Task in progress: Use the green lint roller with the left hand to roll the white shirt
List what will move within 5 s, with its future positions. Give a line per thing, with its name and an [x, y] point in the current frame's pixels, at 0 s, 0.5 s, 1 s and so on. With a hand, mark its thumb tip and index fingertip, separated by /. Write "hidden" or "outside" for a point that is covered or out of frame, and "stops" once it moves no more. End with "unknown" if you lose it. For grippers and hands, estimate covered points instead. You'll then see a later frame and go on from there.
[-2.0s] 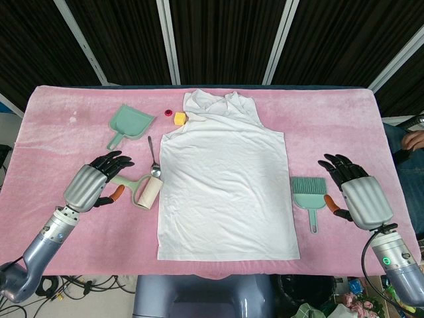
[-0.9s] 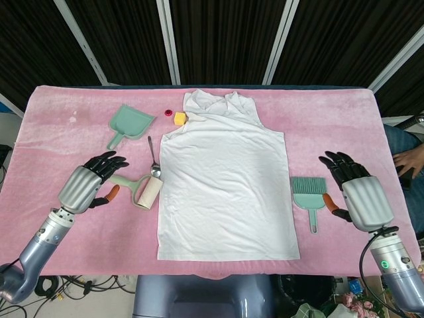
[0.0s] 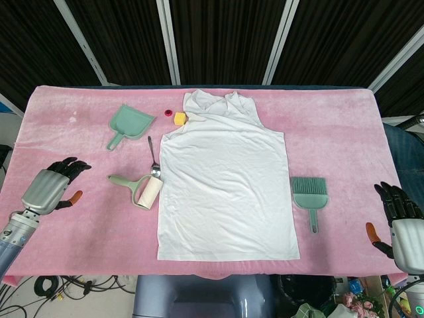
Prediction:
green lint roller: [141, 189] [141, 189] [141, 189] [141, 189] [141, 189] [141, 187] [146, 177] [156, 171] [165, 175] [171, 174] [180, 177]
left robot hand: [81, 191]/[91, 167] [95, 189]/[106, 168] [115, 188]/[124, 173] [126, 188]/[132, 179] [128, 187]/[132, 182] [127, 185]/[132, 179] [130, 176]/[134, 169] [143, 170]/[148, 163] [156, 174]/[162, 168] [163, 176]/[169, 169] [173, 179]/[179, 173]
right robot hand: [368, 223]/[374, 185] [368, 227]/[378, 191] [367, 227]/[376, 192] [367, 228]/[376, 193] stops

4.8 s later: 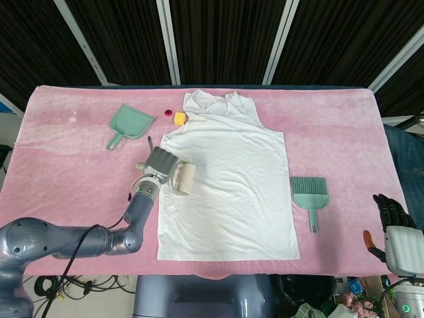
green lint roller: [175, 176] [189, 179] [213, 186] [227, 192] [207, 185] [179, 183] [156, 180] [172, 183] [200, 188] [213, 192] [195, 188]
left robot hand: [168, 178]/[174, 171] [181, 181]/[187, 175] [205, 188]/[212, 183] [218, 194]/[225, 189] [199, 187]/[207, 181] [172, 184]/[178, 178] [147, 182]/[153, 175] [164, 184]/[171, 178] [192, 189]/[199, 183] [205, 192]/[212, 187] [187, 189]/[194, 183]

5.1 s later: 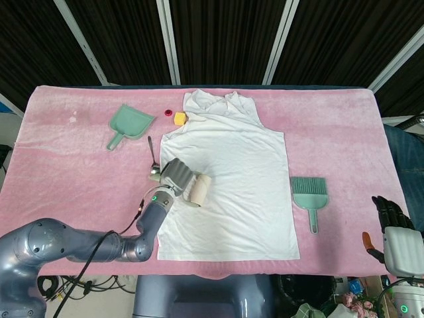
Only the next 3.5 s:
green lint roller: [189, 186] [160, 185] [152, 178] [129, 177] [123, 182] [125, 186] stops
left robot hand: [181, 187]/[188, 182] [151, 185]/[158, 179] [141, 181]/[147, 174] [117, 181]/[122, 169] [109, 186]/[115, 172] [110, 191]/[118, 168] [90, 190]/[97, 158] [53, 208]/[51, 173]

